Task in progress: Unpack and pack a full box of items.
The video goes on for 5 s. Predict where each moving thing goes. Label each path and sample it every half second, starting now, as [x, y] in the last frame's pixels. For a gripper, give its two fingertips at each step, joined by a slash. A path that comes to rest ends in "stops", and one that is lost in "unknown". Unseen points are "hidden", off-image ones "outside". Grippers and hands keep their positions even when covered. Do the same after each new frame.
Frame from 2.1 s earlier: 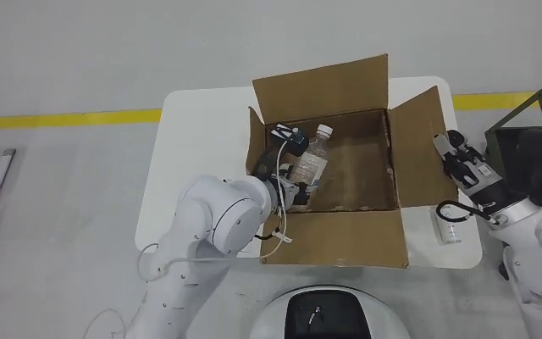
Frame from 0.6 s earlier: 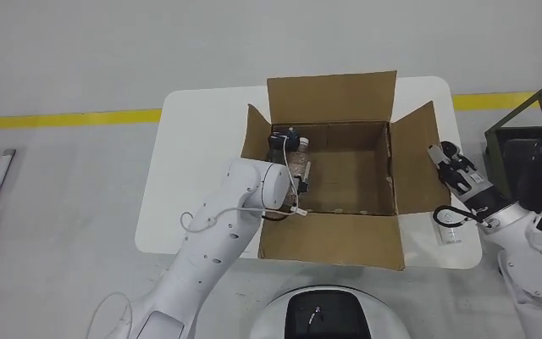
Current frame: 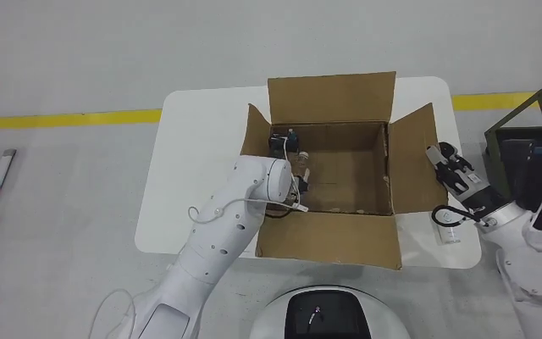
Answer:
small white spray bottle: [446, 221] [446, 221] [446, 221] [446, 221] [446, 221] [444, 221] [454, 203] [470, 172] [486, 141] [420, 137] [351, 151]
robot's left gripper: [274, 183]/[312, 189] [281, 173]/[332, 183] [290, 161]/[348, 194] [288, 158]/[347, 194] [289, 161]/[347, 197] [289, 161]/[347, 198] [289, 160]/[348, 196] [288, 160]/[346, 196] [278, 154]/[340, 189] [234, 150]/[299, 175] [221, 157]/[285, 178]
robot's right gripper: [427, 148]/[427, 148] [429, 146]/[431, 146] [461, 137]/[489, 142] [446, 195]/[487, 192] [444, 211]/[476, 208] [436, 217]/[467, 214] [429, 218]/[457, 215] [439, 206]/[453, 205] [479, 135]/[491, 137] [410, 134]/[419, 130] [343, 150]/[356, 147]

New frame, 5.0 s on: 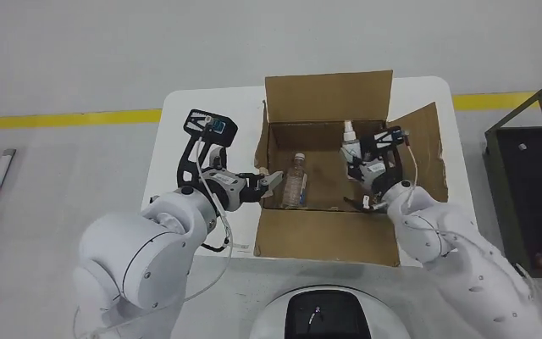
small white spray bottle: [351, 151] [336, 166] [336, 167] [333, 170] [329, 173] [322, 175] [317, 175] [329, 170] stops
robot's right gripper: [343, 150]/[356, 147] [330, 164]/[342, 163] [327, 165]/[344, 164] [322, 154]/[345, 152] [435, 108]/[462, 112] [454, 149]/[463, 160] [421, 159]/[423, 159] [434, 146]/[434, 146] [423, 141]/[423, 141] [479, 117]/[492, 127] [440, 131]/[448, 137]

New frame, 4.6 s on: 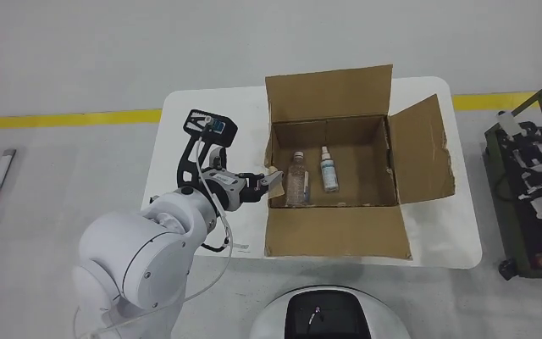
brown cardboard box: [335, 162] [333, 162] [332, 162] [332, 162] [332, 162] [332, 162] [332, 162] [332, 162] [332, 162] [333, 170] [334, 179]
robot's left gripper: [221, 157]/[285, 178] [221, 157]/[285, 178] [221, 157]/[285, 178] [224, 156]/[283, 174] [253, 158]/[257, 159] [284, 154]/[285, 154] [305, 168]/[306, 168] [302, 176]/[307, 179] [281, 168]/[327, 189] [275, 167]/[325, 188] [258, 171]/[313, 195]
robot's right gripper: [500, 114]/[513, 130] [430, 132]/[432, 133] [374, 166]/[374, 166] [384, 152]/[384, 152] [432, 136]/[433, 136] [450, 136]/[450, 136] [447, 96]/[448, 96] [404, 90]/[404, 90] [383, 83]/[383, 83] [382, 92]/[382, 92] [372, 123]/[373, 123]

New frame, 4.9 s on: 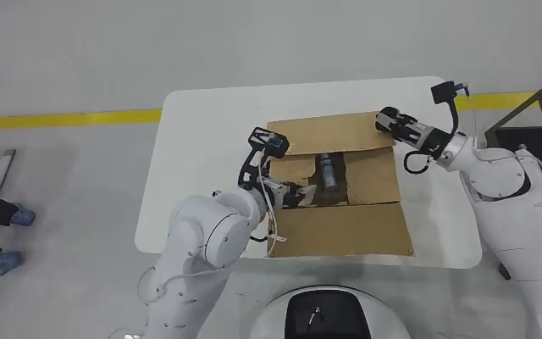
brown cardboard box: [335, 179] [333, 181] [332, 183] [332, 183] [332, 182] [332, 182] [332, 182] [332, 182] [332, 174] [333, 165] [334, 161]
robot's left gripper: [265, 168]/[318, 191] [225, 191]/[278, 218] [234, 213]/[280, 247] [256, 209]/[304, 248] [255, 185]/[307, 226] [216, 203]/[269, 229] [234, 221]/[283, 251] [215, 218]/[268, 243] [204, 222]/[258, 243] [241, 213]/[295, 242] [241, 183]/[299, 207]
robot's right gripper: [376, 116]/[376, 116] [361, 142]/[361, 142] [363, 141]/[363, 141] [363, 141]/[364, 141] [371, 125]/[371, 125] [370, 133]/[370, 133] [367, 136]/[367, 136] [369, 133]/[369, 133] [370, 132]/[370, 132] [363, 137]/[364, 137] [387, 112]/[387, 112]

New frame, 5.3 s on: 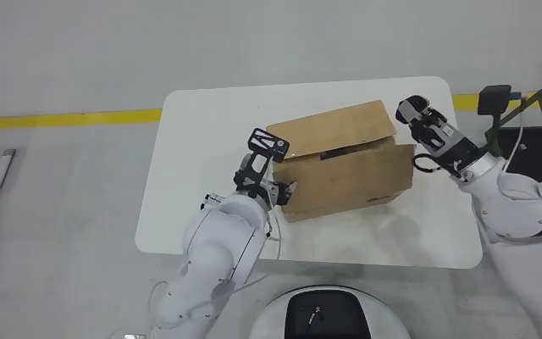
clear packing tape strip: [263, 174] [263, 174] [263, 174] [263, 174] [263, 174] [263, 174] [265, 170] [264, 169] [263, 168] [265, 165] [274, 159]
robot's left gripper: [243, 160]/[299, 187] [239, 156]/[292, 178] [219, 169]/[273, 188] [222, 183]/[273, 195] [215, 179]/[263, 199] [225, 157]/[268, 183] [234, 150]/[274, 175] [241, 152]/[265, 163] [250, 153]/[250, 153] [225, 141]/[265, 155] [229, 122]/[282, 143]
robot's right gripper: [399, 103]/[399, 103] [352, 128]/[352, 128] [342, 133]/[342, 133] [344, 131]/[345, 131] [346, 135]/[346, 135] [346, 135]/[346, 135] [346, 131]/[346, 131] [345, 131]/[345, 131] [346, 132]/[346, 132] stops

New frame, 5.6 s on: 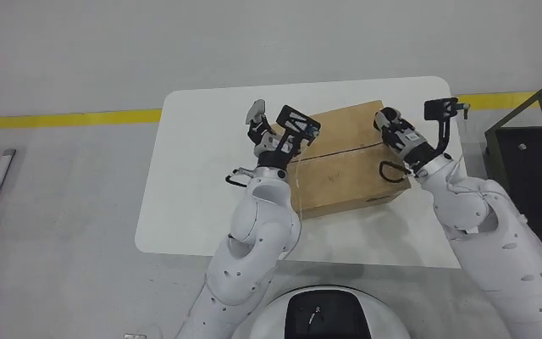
clear packing tape strip: [285, 153] [299, 151] [310, 149] [323, 151] [329, 149] [330, 147] [331, 147] [332, 147] [331, 146] [302, 140] [266, 132]
robot's left gripper: [252, 102]/[304, 130] [276, 93]/[323, 127] [321, 87]/[356, 130] [355, 91]/[380, 138] [361, 83]/[388, 131] [350, 77]/[380, 124] [260, 83]/[310, 117] [211, 126]/[264, 149] [214, 124]/[266, 148] [196, 144]/[248, 162] [192, 164]/[244, 179]
robot's right gripper: [376, 114]/[376, 114] [425, 127]/[425, 127] [425, 129]/[426, 130] [444, 131]/[444, 131] [454, 124]/[461, 133] [443, 128]/[443, 137] [418, 124]/[411, 135] [388, 133]/[385, 139] [387, 130]/[387, 131] [323, 134]/[323, 134] [270, 127]/[270, 127]

